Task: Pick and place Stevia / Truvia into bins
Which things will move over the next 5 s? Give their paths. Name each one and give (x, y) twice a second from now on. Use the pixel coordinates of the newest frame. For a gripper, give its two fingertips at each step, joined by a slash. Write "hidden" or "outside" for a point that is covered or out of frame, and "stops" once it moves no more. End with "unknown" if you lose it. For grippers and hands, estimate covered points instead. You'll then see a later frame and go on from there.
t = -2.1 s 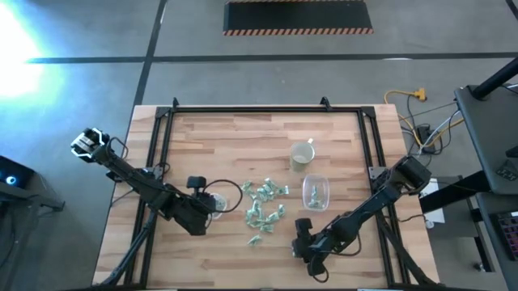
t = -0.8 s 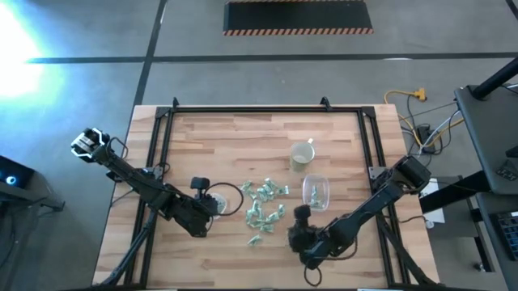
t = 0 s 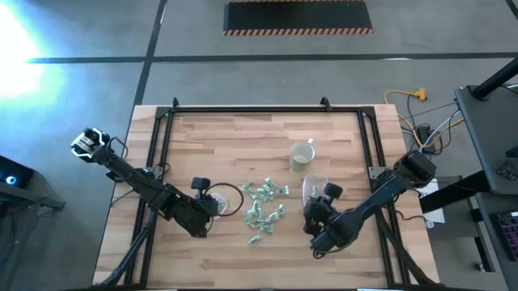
robot's left gripper: (218, 205)/(218, 210) (219, 205)/(218, 210) (223, 208)/(222, 213) (232, 217)/(230, 222) (249, 234)/(247, 239) (254, 239)/(252, 243) (254, 234)/(253, 239) (254, 238)/(253, 243) (255, 238)/(254, 242) (255, 238)/(255, 238) (239, 211)/(239, 211)
robot's right gripper: (310, 197)/(310, 197) (318, 186)/(318, 186) (312, 193)/(314, 189) (309, 200)/(311, 194) (310, 207)/(311, 202) (310, 213)/(311, 209) stops

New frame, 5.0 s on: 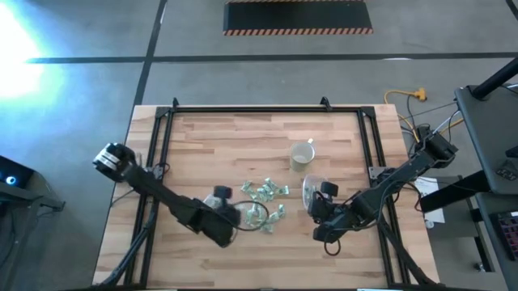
robot's left gripper: (239, 211)/(239, 211) (216, 199)/(216, 199) (213, 205)/(213, 205) (212, 204)/(212, 208) (211, 205)/(212, 211) (214, 195)/(214, 201) stops
robot's right gripper: (309, 212)/(309, 208) (308, 211)/(309, 207) (308, 211)/(309, 207) (303, 212)/(304, 209) (294, 220)/(294, 216) (278, 223)/(277, 220) (275, 220)/(274, 215) stops

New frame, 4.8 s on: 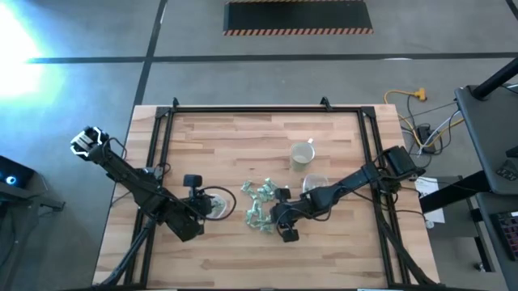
robot's left gripper: (214, 198)/(214, 204) (214, 198)/(214, 204) (214, 198)/(214, 204) (214, 198)/(214, 204) (214, 198)/(214, 204) (214, 198)/(215, 205) (215, 198)/(215, 205) (218, 199)/(219, 205) (239, 195)/(239, 201) (245, 185)/(244, 191) (248, 187)/(247, 193)
robot's right gripper: (273, 222)/(272, 216) (273, 219)/(272, 216) (271, 218)/(271, 218) (281, 209)/(281, 209) (299, 202)/(299, 202) (315, 193)/(315, 193) (320, 190)/(320, 190) (316, 194)/(318, 189) (299, 196)/(300, 192) (294, 201)/(295, 198) (294, 201)/(294, 198)

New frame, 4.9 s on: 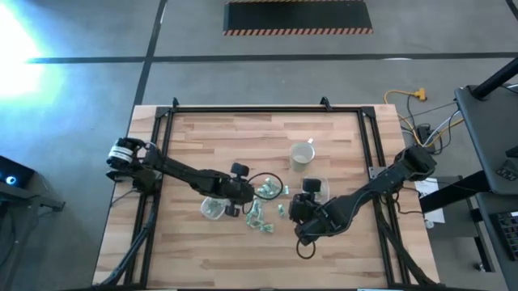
robot's left gripper: (248, 187)/(247, 193) (247, 184)/(245, 189) (246, 185)/(246, 186) (249, 184)/(249, 184) (228, 196)/(228, 196) (213, 206)/(213, 206) (211, 207)/(212, 208) (211, 205)/(211, 210) (210, 207)/(210, 213) (210, 206)/(210, 212) (211, 200)/(211, 206)
robot's right gripper: (294, 201)/(295, 198) (294, 201)/(295, 198) (294, 201)/(295, 198) (294, 201)/(295, 198) (294, 201)/(295, 198) (294, 201)/(294, 199) (292, 207)/(293, 205) (286, 216)/(286, 213) (283, 219)/(282, 214) stops

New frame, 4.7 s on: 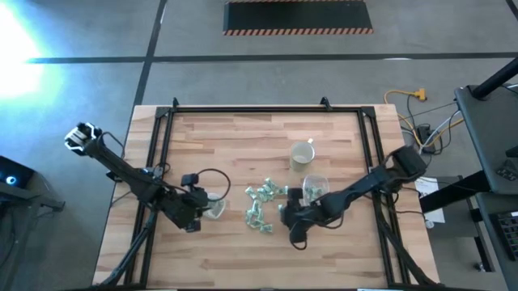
robot's left gripper: (211, 201)/(211, 207) (211, 201)/(211, 206) (211, 201)/(211, 206) (211, 201)/(211, 206) (211, 201)/(211, 206) (212, 202)/(213, 208) (227, 211)/(226, 218) (240, 226)/(238, 232) (252, 232)/(250, 237) (256, 223)/(254, 228) (253, 223)/(252, 226)
robot's right gripper: (282, 219)/(282, 211) (283, 217)/(282, 211) (283, 214)/(283, 214) (286, 207)/(286, 207) (311, 200)/(311, 200) (316, 200)/(316, 199) (315, 202)/(317, 197) (304, 205)/(305, 201) (302, 207)/(302, 204) stops

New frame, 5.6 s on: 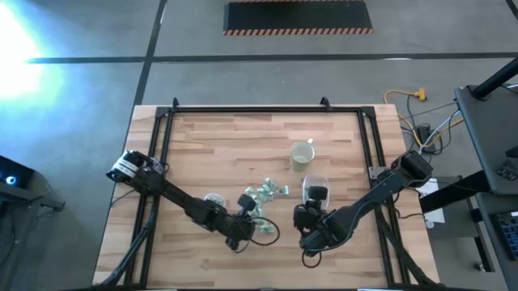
green sweetener packet: (256, 222) hidden hidden hidden (215, 207) stops
robot's left gripper: (256, 223)/(256, 224) (245, 213)/(245, 213) (216, 200)/(216, 200) (211, 205)/(211, 205) (209, 207)/(209, 207) (210, 206)/(210, 207) (210, 204)/(210, 210) (211, 208)/(211, 214) stops
robot's right gripper: (301, 207)/(302, 205) (302, 207)/(302, 204) (301, 207)/(302, 205) (301, 208)/(301, 205) (301, 208)/(301, 205) (301, 208)/(301, 205) (295, 212)/(296, 209) (277, 234)/(276, 230) (273, 233)/(272, 225) (270, 234)/(269, 226) (271, 229)/(271, 229)

